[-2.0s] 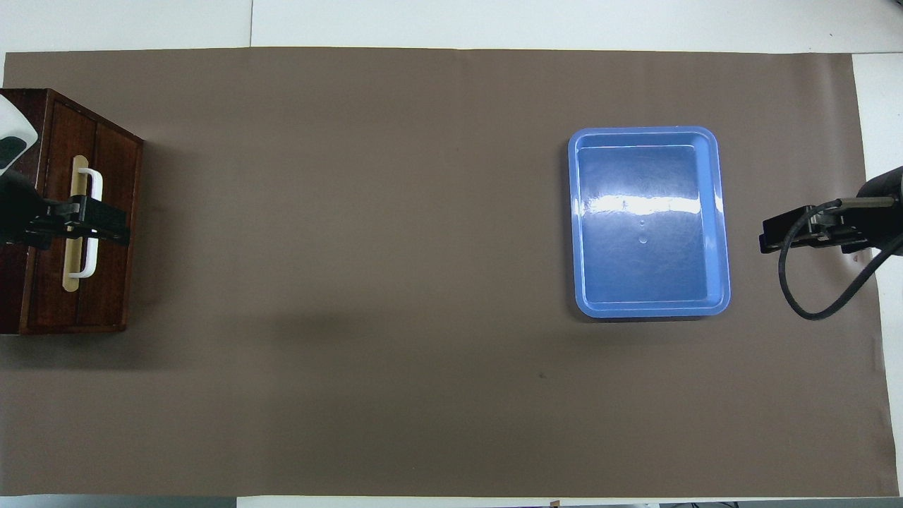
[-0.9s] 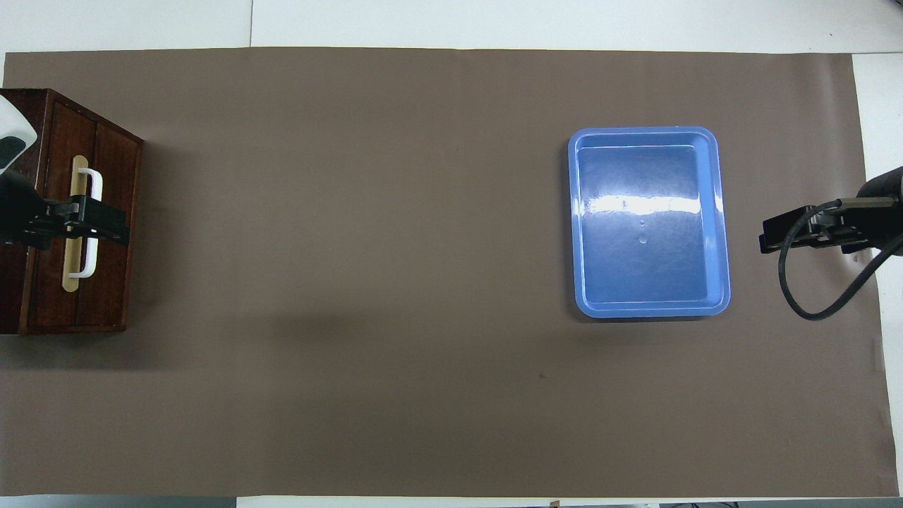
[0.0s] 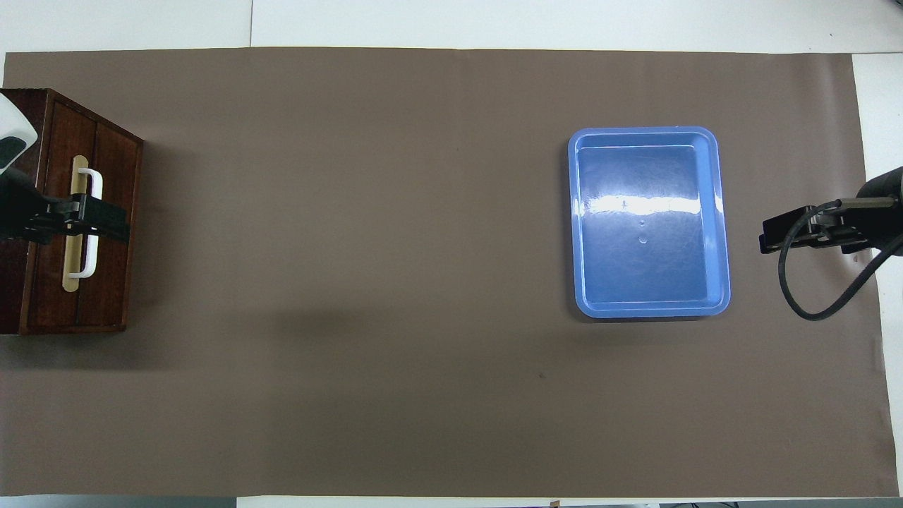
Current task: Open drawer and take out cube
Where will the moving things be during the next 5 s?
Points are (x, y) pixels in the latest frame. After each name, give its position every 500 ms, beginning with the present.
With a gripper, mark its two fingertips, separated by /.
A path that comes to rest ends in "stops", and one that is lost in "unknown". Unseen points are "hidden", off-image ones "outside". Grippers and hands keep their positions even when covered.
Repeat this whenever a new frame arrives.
wooden drawer with white handle: (71, 220) (71, 220) (71, 220) (71, 220) (71, 220) (74, 220) (99, 219) (119, 220) stops
robot's left gripper: (121, 230)/(46, 233) (117, 207)/(39, 200) (140, 203)/(70, 188) (140, 206)/(73, 189) (140, 215)/(75, 200) (173, 207)/(109, 200) (234, 200)/(174, 198) (282, 206)/(225, 208) (269, 194)/(208, 198) (193, 166)/(129, 192) (125, 151)/(93, 205)
robot's right gripper: (842, 243)/(766, 243) (842, 243)/(766, 243) (842, 243)/(766, 243) (842, 243)/(766, 243) (842, 243)/(766, 243) (842, 243)/(766, 243) (842, 243)/(766, 243) (842, 243)/(766, 243) (842, 243)/(766, 243) (842, 243)/(766, 243) (847, 217)/(770, 211)

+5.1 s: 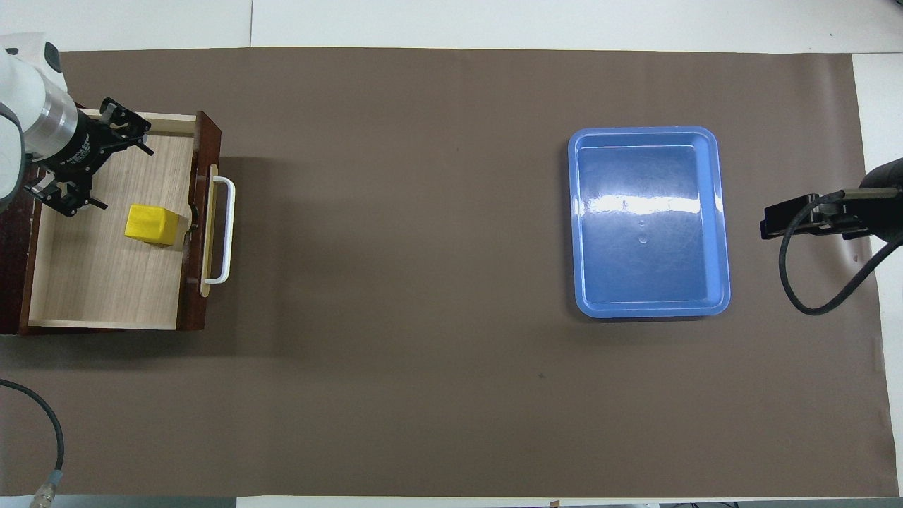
yellow cube: (152, 224) (152, 224) (152, 224) (146, 218) (154, 188) (264, 197) (330, 211) (341, 206) stops
robot's left gripper: (126, 156)/(98, 210) (138, 186)/(118, 241) (143, 197)/(134, 253) (139, 201)/(137, 234) (131, 167)/(130, 203) (249, 178)/(253, 214) (315, 195)/(322, 231) (322, 189)/(331, 226) stops
robot's right gripper: (845, 211)/(770, 196) (786, 228)/(737, 176) (763, 238)/(722, 182) (637, 204)/(613, 141) (510, 217)/(500, 156) (470, 209)/(460, 147) (482, 175)/(474, 113) (480, 193)/(469, 134) (475, 201)/(464, 143) (441, 211)/(429, 151) (427, 219)/(414, 158)

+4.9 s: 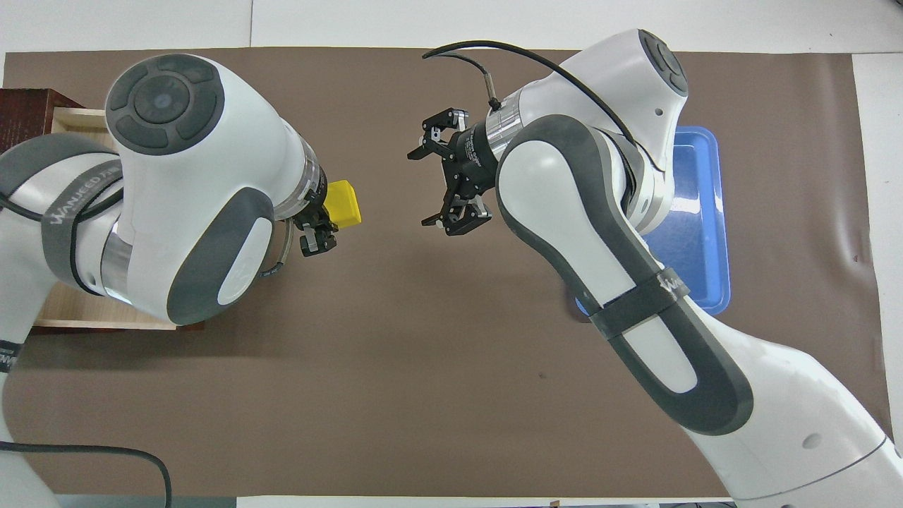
yellow cube: (339, 206) (339, 206) (339, 205) (340, 204) (340, 203) (340, 203) (340, 203) (343, 199) (340, 203) (347, 194) (462, 130)
robot's left gripper: (319, 188)/(328, 224) (319, 188)/(328, 224) (319, 187)/(329, 223) (319, 186)/(329, 223) (319, 186)/(329, 223) (319, 187)/(329, 223) (320, 186)/(329, 222) (320, 185)/(330, 220) (314, 174)/(330, 230) (269, 178)/(282, 237) (234, 190)/(238, 248)
robot's right gripper: (426, 219)/(413, 159) (412, 225)/(400, 163) (381, 241)/(370, 178) (363, 235)/(353, 172) (361, 225)/(351, 162) (359, 221)/(347, 157) (350, 226)/(337, 165) (349, 218)/(341, 182) (348, 222)/(339, 187) (358, 214)/(350, 178) (476, 145)/(467, 105)

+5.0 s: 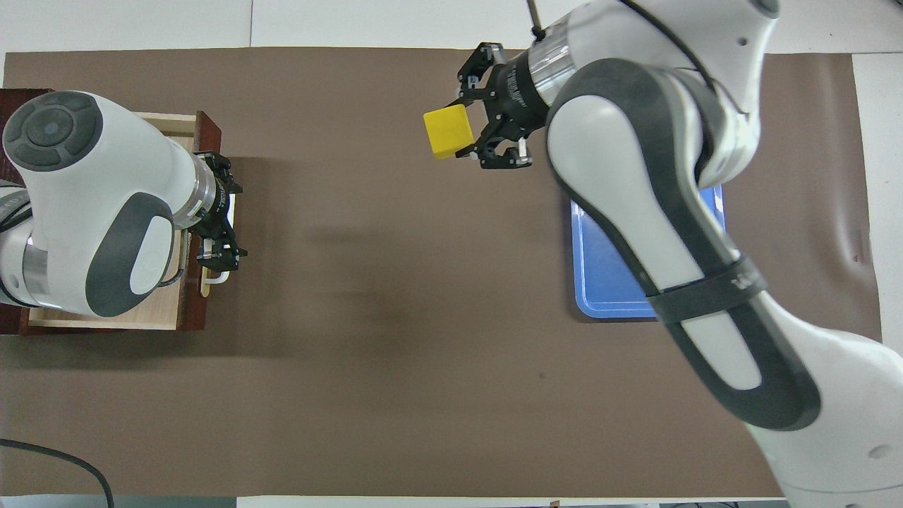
wooden drawer with white handle: (124, 220) (124, 220) (121, 219) (99, 215) (78, 216) (71, 218) stops
yellow cube: (449, 131) (630, 109) (670, 148) (662, 180) (647, 205) (641, 213) stops
robot's left gripper: (234, 190)/(239, 248) (220, 189)/(214, 245) (200, 184)/(196, 241) (158, 172)/(157, 230) (73, 170)/(71, 229) (63, 173)/(56, 232) (92, 189)/(55, 246) (129, 240)/(58, 272) (153, 258)/(80, 272) (144, 253)/(70, 260) (140, 249)/(65, 255)
robot's right gripper: (462, 150)/(453, 111) (653, 131)/(648, 95) (672, 171)/(670, 141) (664, 199)/(663, 171) (651, 219)/(651, 192) (643, 231)/(640, 202) (666, 233)/(653, 183) (757, 232)/(713, 184) (830, 251)/(757, 233) (845, 246)/(769, 248) (848, 247)/(771, 248)

